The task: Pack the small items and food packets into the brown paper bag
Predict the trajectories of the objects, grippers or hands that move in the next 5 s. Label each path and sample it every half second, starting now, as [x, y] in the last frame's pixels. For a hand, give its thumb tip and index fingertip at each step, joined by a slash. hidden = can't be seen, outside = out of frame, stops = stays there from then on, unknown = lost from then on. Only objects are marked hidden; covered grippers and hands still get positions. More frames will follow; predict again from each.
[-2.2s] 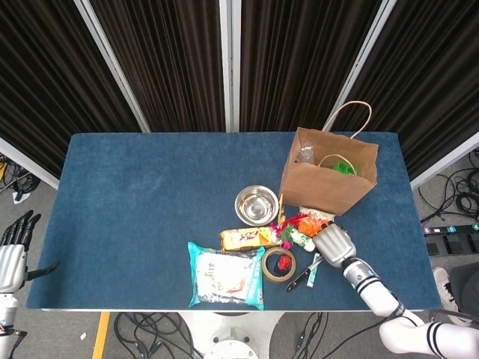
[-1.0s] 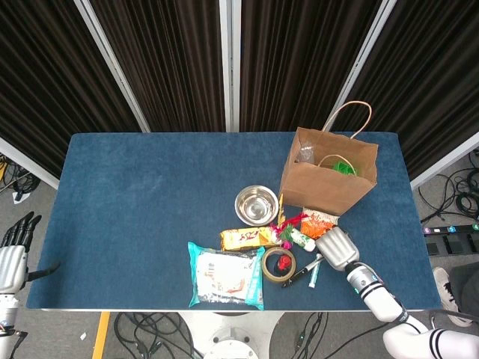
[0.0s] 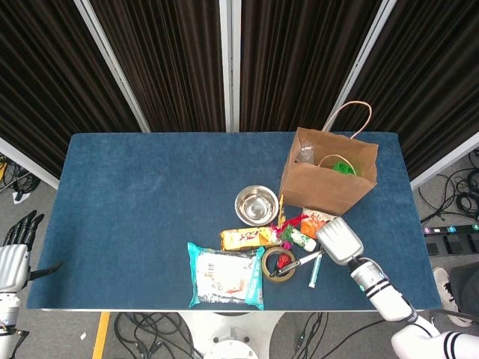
black-handled metal ladle: [305, 260] [295, 227] [293, 228] [290, 218] [292, 180] [338, 139] [382, 131] [373, 149] [343, 152] [341, 159] [347, 167]
right robot hand: [324, 248]/[323, 228] [312, 226]/[309, 206] [311, 222]/[307, 200] [310, 212]/[305, 188] [317, 178]/[307, 158] [368, 142]/[359, 120] [416, 137]/[408, 115] [400, 151]/[394, 132] [363, 153]/[356, 132] [356, 155]/[350, 129] [359, 155]/[351, 119]

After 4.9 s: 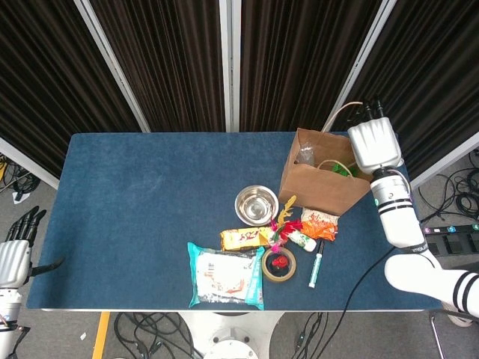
right robot hand: [356, 156]/[349, 120] [367, 152]/[359, 115] [354, 154]/[349, 108] [342, 151]/[337, 102] [327, 145]/[328, 83] [316, 165]/[315, 100] [321, 230]/[312, 183] [325, 254]/[315, 215] [322, 250]/[316, 212] [319, 245]/[312, 211] [316, 241]/[309, 214]

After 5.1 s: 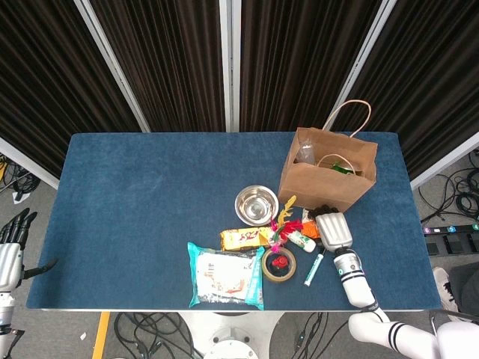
orange snack packet: [317, 224] [318, 224] [303, 215] [290, 147] [331, 118] [337, 136] [316, 164] hidden hidden hidden hidden
left robot hand: [57, 260]/[36, 212] [59, 260]/[38, 212] [63, 258]/[44, 211] [64, 256]/[44, 209] [64, 256]/[45, 208] [64, 257]/[46, 209] [64, 257]/[45, 209] [66, 256]/[48, 209] [70, 254]/[53, 207] stops
right robot hand: [316, 241]/[308, 215] [317, 236]/[313, 213] [304, 227]/[298, 203] [292, 162]/[289, 132] [328, 129]/[332, 100] [336, 139]/[340, 110] [329, 151]/[334, 109] [332, 143]/[343, 97] [340, 180]/[351, 140] [339, 238]/[344, 210] [316, 242]/[320, 217]

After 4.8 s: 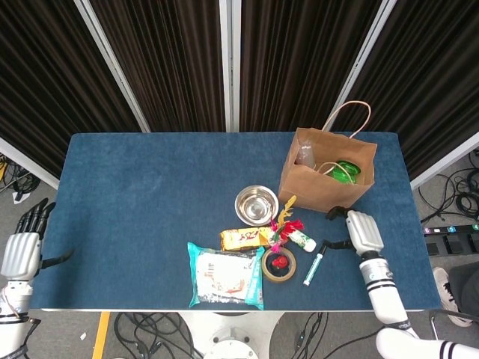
small white and green bottle: [301, 239] [300, 239] [300, 238] [298, 237] [296, 236] [296, 233] [299, 227] [302, 210] [291, 177] [320, 132] [337, 127]
left robot hand: [73, 251]/[55, 203] [64, 256]/[43, 208] [60, 259]/[39, 211] [57, 260]/[36, 212] [57, 260]/[36, 213] [57, 261]/[35, 213] [61, 258]/[40, 210] [64, 256]/[44, 208] stops
right robot hand: [323, 242]/[327, 217] [305, 242]/[309, 218] [298, 243]/[303, 218] [291, 243]/[296, 218] [288, 243]/[293, 218] [289, 240]/[293, 215] [293, 234]/[296, 209] [296, 219]/[299, 194] [284, 187]/[288, 159] [311, 143]/[320, 117] [328, 135]/[336, 112]

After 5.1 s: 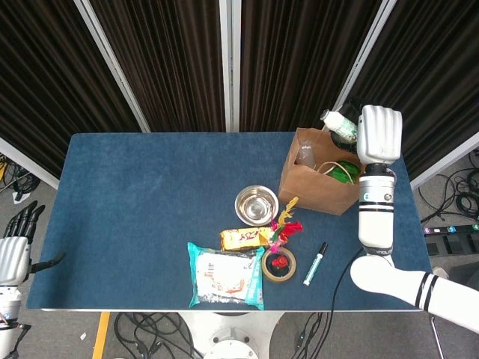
small white and green bottle: [341, 126] [321, 163] [323, 169] stops
left robot hand: [64, 254]/[44, 206] [65, 253]/[45, 205] [66, 253]/[46, 205] [68, 253]/[50, 205] [70, 253]/[53, 204] [64, 254]/[46, 205] [59, 255]/[40, 206] [56, 258]/[35, 210] stops
right robot hand: [332, 134]/[339, 111] [329, 145]/[335, 111] [323, 144]/[332, 109] [336, 196]/[337, 164] [345, 245]/[337, 216] [334, 269]/[316, 245] [326, 274]/[306, 252] [322, 276]/[301, 255] [320, 275]/[301, 255] [317, 272]/[302, 254] [313, 267]/[303, 254]

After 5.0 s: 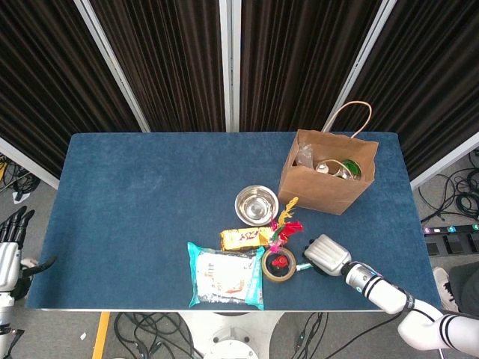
teal and white marker pen: [319, 263] [319, 259] [314, 234] [296, 194] [290, 157] [327, 123] [338, 144] hidden hidden hidden hidden
left robot hand: [56, 257]/[34, 211] [57, 255]/[36, 209] [58, 255]/[37, 209] [66, 248]/[44, 201] [66, 246]/[44, 199] [68, 247]/[47, 200] [71, 251]/[55, 203] [70, 254]/[56, 205] [69, 253]/[58, 205] [67, 253]/[57, 205] [66, 255]/[56, 208]
right robot hand: [313, 267]/[303, 254] [314, 262]/[305, 250] [309, 237]/[303, 222] [290, 199]/[282, 185] [284, 162]/[276, 147] [321, 129]/[317, 111] [334, 149]/[332, 132] [338, 156]/[332, 135] [334, 150]/[330, 122] [294, 176]/[289, 147] [283, 251]/[270, 227]

